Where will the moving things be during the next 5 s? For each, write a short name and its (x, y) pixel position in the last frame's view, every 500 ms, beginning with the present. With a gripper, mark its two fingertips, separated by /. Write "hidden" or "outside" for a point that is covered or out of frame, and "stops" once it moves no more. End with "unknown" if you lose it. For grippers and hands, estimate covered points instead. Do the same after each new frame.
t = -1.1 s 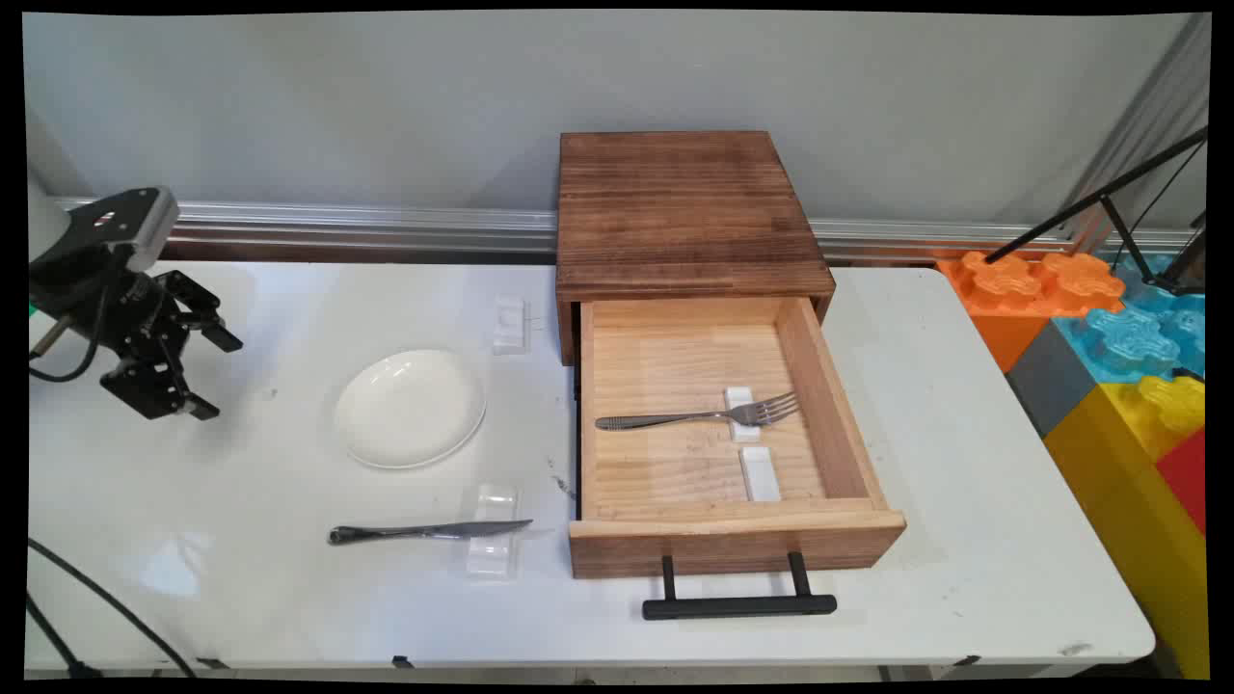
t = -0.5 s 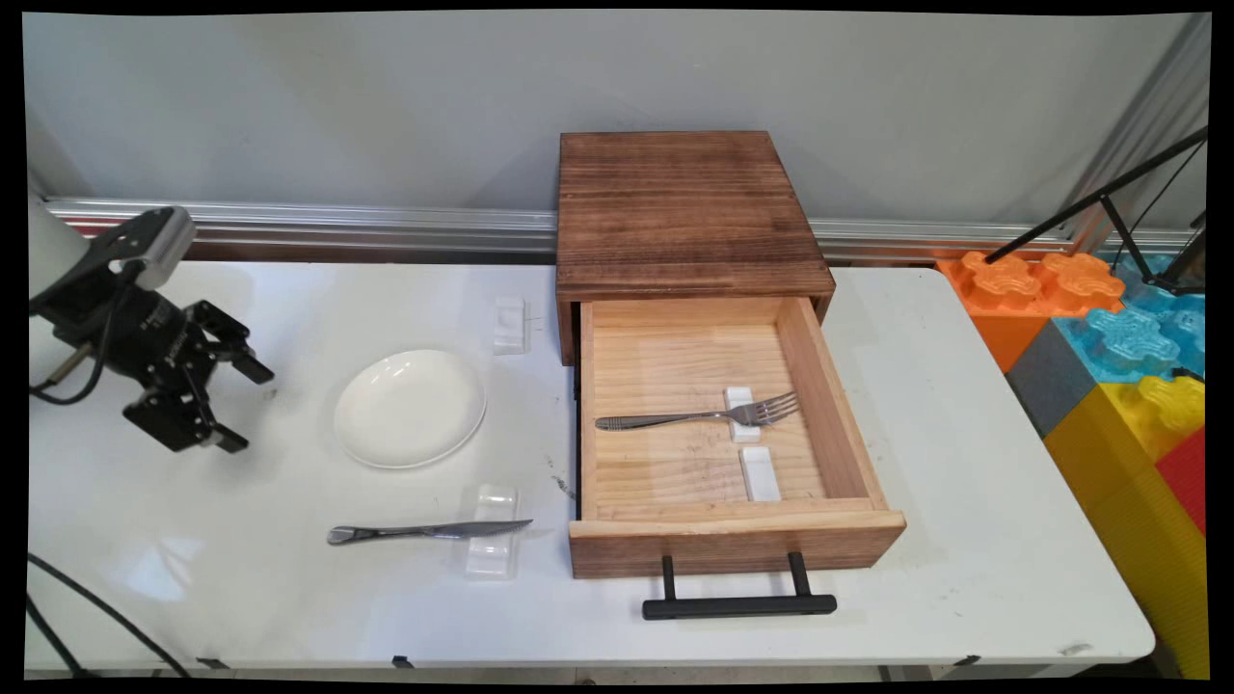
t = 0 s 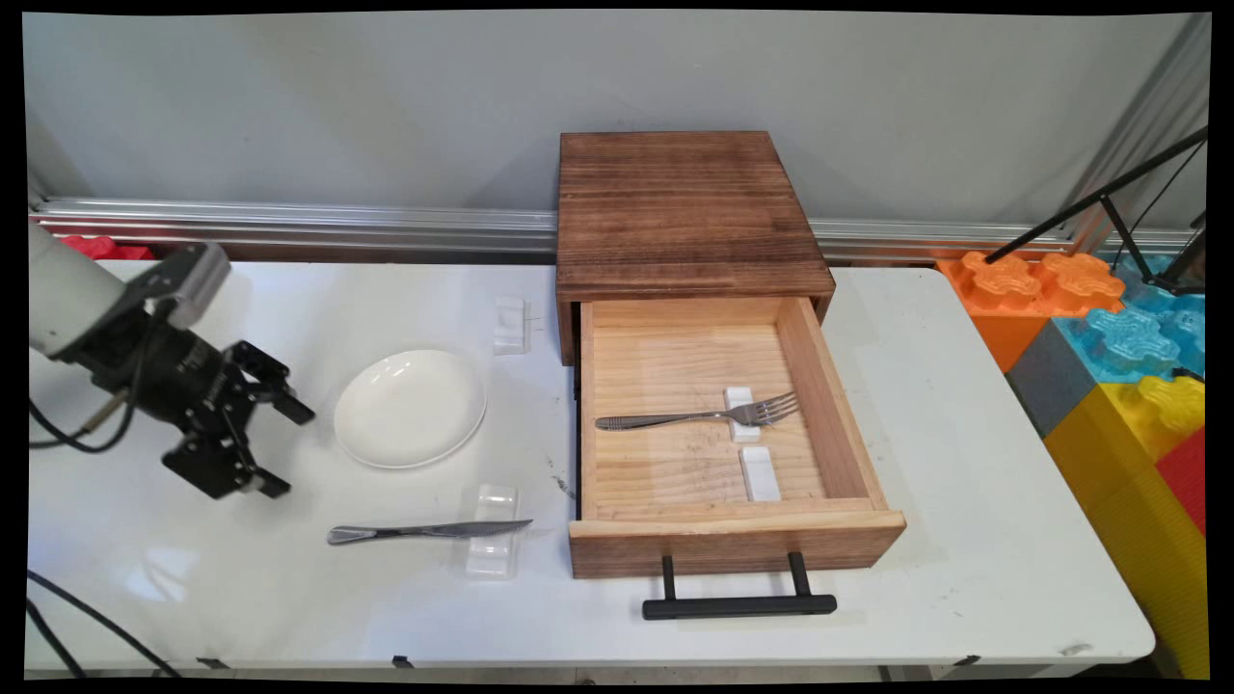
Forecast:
silver table knife: (430, 530) (430, 530) (430, 530) (430, 530) (430, 530) (430, 529) (430, 524) (420, 502) (411, 480) (446, 443) (481, 406)
black robot gripper: (283, 490)/(308, 416) (327, 512)/(349, 438) (370, 535)/(390, 460) (407, 554)/(424, 479) (415, 557)/(430, 484) (424, 554)/(436, 493) (432, 530)/(436, 519) (421, 510)/(426, 497) (411, 490)/(416, 476) (447, 454)/(452, 439) (483, 417)/(487, 402)

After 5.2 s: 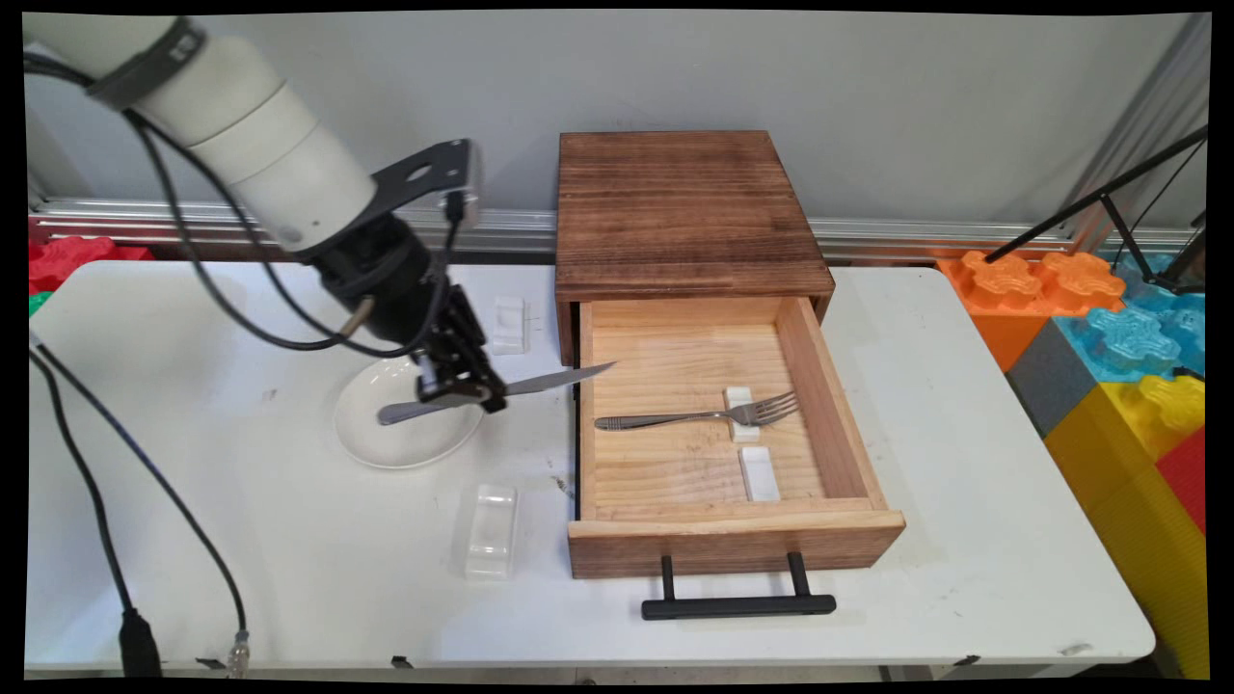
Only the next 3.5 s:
silver table knife: (496, 391) (581, 391) (663, 391) (704, 406) (725, 429) (720, 453) (712, 470) (703, 483)
black robot gripper: (497, 403)/(501, 387) (582, 403)/(583, 386) (663, 404)/(661, 387) (704, 420)/(702, 402) (726, 441)/(724, 424) (721, 465)/(719, 447) (713, 481)/(711, 464) (707, 495)/(705, 477)

